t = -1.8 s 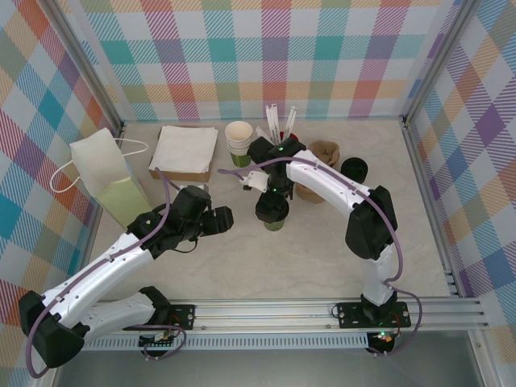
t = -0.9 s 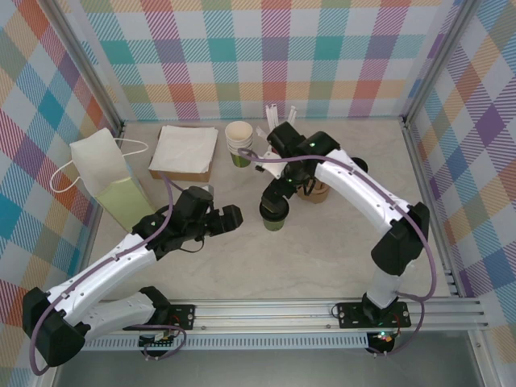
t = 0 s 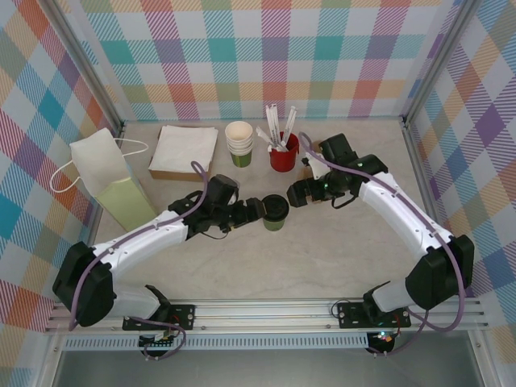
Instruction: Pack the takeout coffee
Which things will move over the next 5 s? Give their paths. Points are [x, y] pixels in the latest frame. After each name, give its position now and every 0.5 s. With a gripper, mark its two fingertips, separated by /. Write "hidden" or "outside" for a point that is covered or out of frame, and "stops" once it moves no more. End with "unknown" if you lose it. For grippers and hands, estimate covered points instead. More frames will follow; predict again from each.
robot's left gripper: [242, 220]/[262, 212] [249, 218]/[268, 210] [250, 219]/[268, 211] [250, 219]/[268, 211] [250, 219]/[268, 211] [250, 219]/[267, 211] [251, 218]/[266, 212] [253, 218]/[267, 212] [255, 217]/[267, 212] [255, 217]/[268, 211] [243, 215]/[264, 208]
robot's right gripper: [292, 199]/[317, 192] [284, 201]/[305, 201] [281, 202]/[301, 204] [278, 201]/[297, 202] [279, 202]/[296, 203] [279, 202]/[295, 203] [279, 202]/[295, 203] [279, 203]/[296, 203] [279, 204]/[295, 204] [279, 203]/[295, 203] [277, 193]/[298, 193]

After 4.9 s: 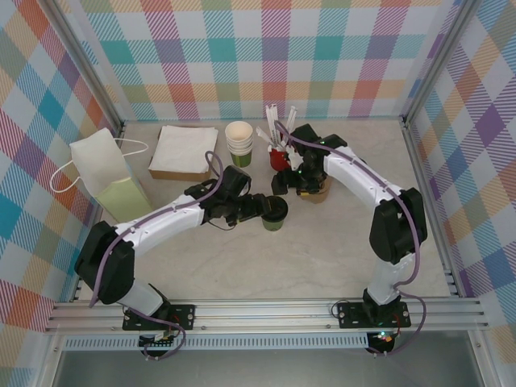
green paper coffee cup: [273, 216] [273, 216] [273, 216] [273, 216] [273, 216] [273, 216] [283, 215] [306, 212] [328, 208] [342, 199] [345, 197]
black cup lid: [274, 208] [274, 208] [274, 208] [274, 208] [274, 208] [274, 208] [284, 207] [308, 204] [330, 200] [345, 191] [347, 189]
robot's left gripper: [246, 216]/[265, 209] [221, 208]/[247, 199] [209, 216]/[236, 207] stops
robot's right gripper: [277, 194]/[297, 193] [272, 201]/[299, 197] [262, 212]/[289, 203] [261, 215]/[288, 204] [261, 219]/[287, 208] [261, 220]/[286, 209] [263, 220]/[286, 210] [279, 218]/[302, 209] [320, 208]/[344, 205] [334, 196]/[358, 195] [334, 194]/[359, 194]

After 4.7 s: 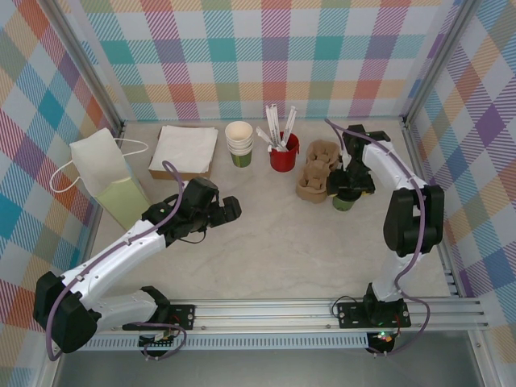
light green paper bag: [115, 182] [115, 182] [115, 182] [115, 182] [115, 182] [115, 182] [115, 182] [115, 182] [117, 183] [119, 185] [122, 194]
robot's left gripper: [207, 217]/[234, 208] [205, 219]/[233, 210] [205, 219]/[233, 210] [205, 212]/[233, 203] [167, 173]/[198, 164] [114, 159]/[145, 143] [107, 159]/[133, 141] [120, 160]/[132, 152] [124, 158]/[125, 158] [119, 161]/[119, 160] [122, 171]/[122, 171]
robot's right gripper: [334, 195]/[358, 194] [334, 194]/[360, 194] [335, 190]/[363, 190] [344, 180]/[376, 180] [344, 188]/[375, 190] [341, 190]/[372, 192] [341, 193]/[371, 195] stops

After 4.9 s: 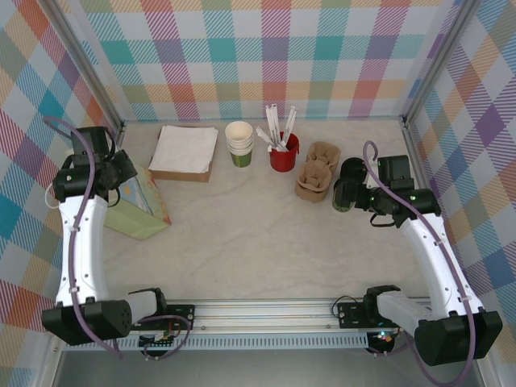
light green paper bag: [119, 192] [131, 202] [152, 203] [191, 198] [217, 202] [243, 206] [254, 206] [262, 206] stops
robot's left gripper: [121, 168]/[121, 168] [137, 179]/[137, 179] [156, 182]/[156, 182] [197, 180]/[198, 180] [232, 182]/[232, 182] [254, 188]/[255, 188] [257, 184]/[271, 187] [247, 176]/[271, 180] [213, 177]/[240, 179] [204, 177]/[233, 179] [204, 177]/[233, 179]
robot's right gripper: [341, 194]/[371, 198] [341, 194]/[370, 198] [341, 194]/[370, 198] [340, 194]/[370, 199] [340, 195]/[370, 200] [340, 196]/[370, 201] [336, 198]/[364, 203] [330, 183]/[355, 190] [326, 168]/[342, 172] [323, 166]/[336, 170] [322, 169]/[334, 172]

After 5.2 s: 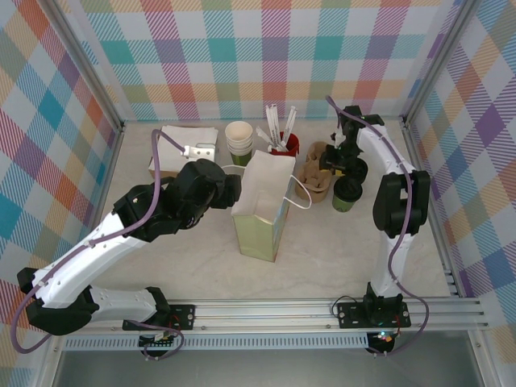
brown pulp cup carrier: [318, 168] [318, 168] [318, 167] [323, 158] [331, 146] [339, 140] [335, 142] [325, 147] [321, 149] [317, 152] [304, 152]
robot's left gripper: [204, 177]/[233, 179] [204, 177]/[233, 179] [204, 177]/[234, 179] [204, 177]/[235, 179] [209, 175]/[240, 178] [222, 175]/[252, 178] [256, 167]/[279, 167] [275, 165]/[294, 165] [282, 164]/[288, 164] [280, 165]/[281, 165] [265, 166]/[265, 166]
robot's right gripper: [322, 171]/[332, 174] [325, 173]/[328, 173] [325, 171]/[327, 171] [329, 164]/[329, 165] [339, 154]/[339, 154] [350, 151]/[350, 151] [341, 157]/[341, 157] [330, 162]/[330, 162] [325, 165]/[325, 165] [323, 165]/[334, 168] [324, 152]/[341, 151]

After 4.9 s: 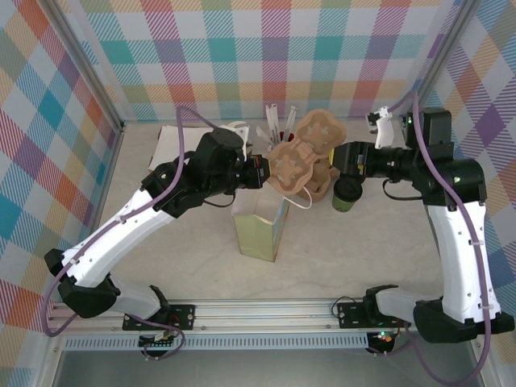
brown pulp cup carrier: [306, 152] [300, 154] [297, 155] [294, 156] [286, 156] [269, 156] [260, 163] [258, 169] [259, 174] [263, 176] [266, 179]
robot's left gripper: [267, 166]/[267, 166] [263, 168]/[264, 168] [262, 169]/[263, 169] [257, 168]/[264, 168] [219, 169]/[235, 167] [192, 197]/[214, 189] [214, 205]/[231, 193] [219, 212]/[235, 202] [215, 214]/[231, 205] stops
robot's right gripper: [330, 156]/[345, 156] [292, 152]/[312, 143] [293, 160]/[309, 149] [294, 159]/[306, 150] [286, 160]/[297, 151] [263, 161]/[273, 155] [256, 170]/[264, 167] [253, 175]/[260, 174] [256, 182]/[265, 180] [262, 184]/[271, 180] [267, 184]/[277, 179]

